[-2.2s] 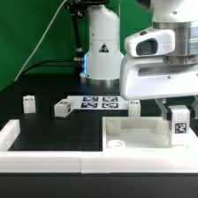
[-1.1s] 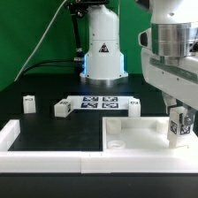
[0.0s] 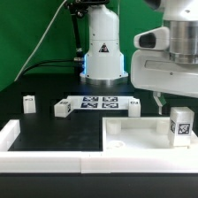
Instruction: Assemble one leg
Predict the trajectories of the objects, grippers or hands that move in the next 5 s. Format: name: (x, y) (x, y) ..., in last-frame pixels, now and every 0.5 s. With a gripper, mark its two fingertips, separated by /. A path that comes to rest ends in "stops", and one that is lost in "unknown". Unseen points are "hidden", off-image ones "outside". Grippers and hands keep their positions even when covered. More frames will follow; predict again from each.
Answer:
gripper: (168, 114)/outside (163, 119)/outside (169, 119)/(191, 117) (172, 119)/(189, 118) (172, 116)/(188, 120) (174, 116)/(183, 122) (175, 116)/(182, 122) (169, 114)/(196, 125) (164, 119)/outside (161, 122)/outside (172, 122)/(188, 120)

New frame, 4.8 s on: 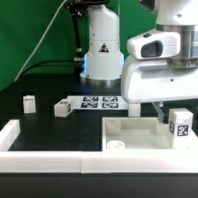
gripper: (165, 122)/(194, 120) (171, 121)/(188, 121) (171, 120)/(187, 123) (172, 118)/(180, 125) (177, 118)/(179, 125) (173, 115)/(188, 129) (166, 117)/outside (163, 121)/outside (168, 122)/(193, 122) (171, 122)/(188, 122) (170, 120)/(186, 124)

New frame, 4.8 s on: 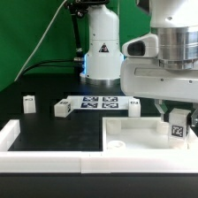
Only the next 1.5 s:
gripper: (170, 121)/(187, 123) (173, 119)/(183, 125) (178, 118)/(178, 125) (181, 117)/(179, 124)

